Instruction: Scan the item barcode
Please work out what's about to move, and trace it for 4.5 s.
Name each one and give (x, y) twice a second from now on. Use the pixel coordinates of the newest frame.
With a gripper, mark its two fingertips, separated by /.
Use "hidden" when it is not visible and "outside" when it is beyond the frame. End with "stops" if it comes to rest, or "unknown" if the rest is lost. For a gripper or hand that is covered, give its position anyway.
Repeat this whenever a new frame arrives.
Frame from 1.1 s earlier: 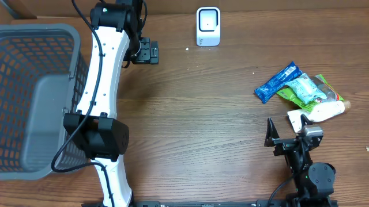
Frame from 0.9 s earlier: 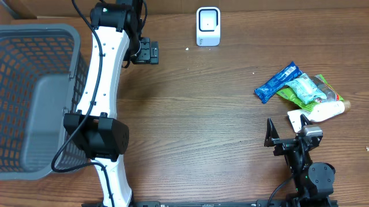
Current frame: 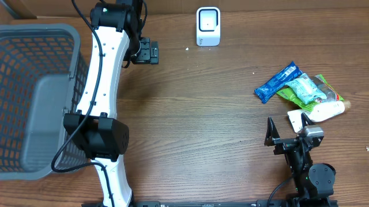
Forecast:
robot's left gripper: (123, 63)/(153, 62) (128, 60)/(159, 60) (112, 86)/(147, 85) (95, 85)/(130, 85) (110, 110)/(142, 118) (105, 120)/(137, 123) stops

